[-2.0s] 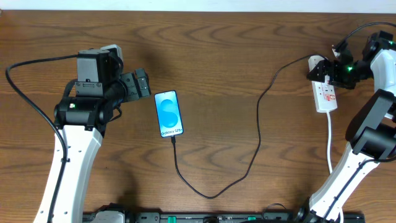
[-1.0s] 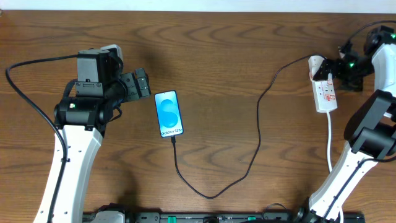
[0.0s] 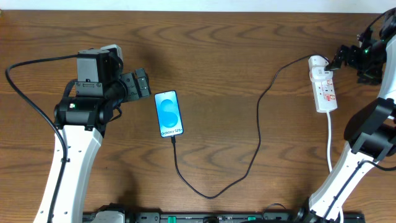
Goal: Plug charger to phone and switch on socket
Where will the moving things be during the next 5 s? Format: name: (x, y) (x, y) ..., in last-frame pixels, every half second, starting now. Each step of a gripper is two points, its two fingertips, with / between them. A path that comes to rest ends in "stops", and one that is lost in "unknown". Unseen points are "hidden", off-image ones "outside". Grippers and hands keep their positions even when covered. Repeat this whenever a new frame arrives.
robot's left gripper: (115, 83)/(146, 78) (114, 83)/(146, 78) (114, 83)/(146, 78) (114, 83)/(146, 78) (114, 83)/(146, 78) (114, 83)/(146, 78) (111, 93)/(143, 88) (107, 109)/(139, 103) (107, 114)/(138, 108) (106, 116)/(137, 110) (105, 118)/(136, 112)
robot's right gripper: (331, 68)/(359, 81) (346, 57)/(379, 70) stops

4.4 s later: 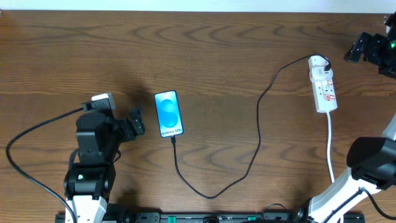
robot's left gripper: (107, 114)/(137, 108) (105, 118)/(136, 112) (104, 117)/(135, 113) (103, 119)/(135, 115) (102, 121)/(134, 117) (100, 122)/(133, 120) (104, 124)/(135, 122) (105, 128)/(136, 125) stops

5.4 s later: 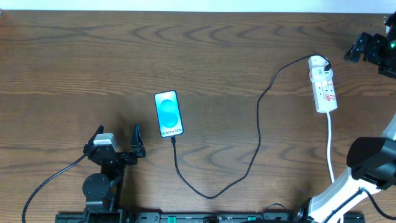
robot's right gripper: (347, 57)/(380, 70) (347, 57)/(380, 70) (347, 57)/(380, 70) (347, 57)/(380, 70) (347, 57)/(380, 70) (347, 57)/(380, 70) (348, 54)/(380, 67) (337, 69)/(368, 81) (331, 82)/(362, 95) (327, 82)/(361, 91) (308, 85)/(343, 89)

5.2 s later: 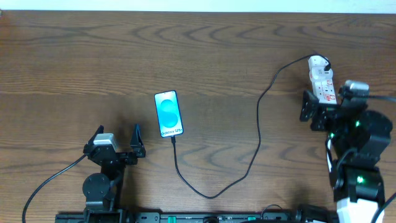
robot's right gripper: (305, 92)/(340, 94) (299, 112)/(334, 112) (293, 123)/(327, 124) (291, 125)/(324, 126) (289, 126)/(322, 126) (289, 127)/(322, 127) (292, 126)/(326, 127) stops

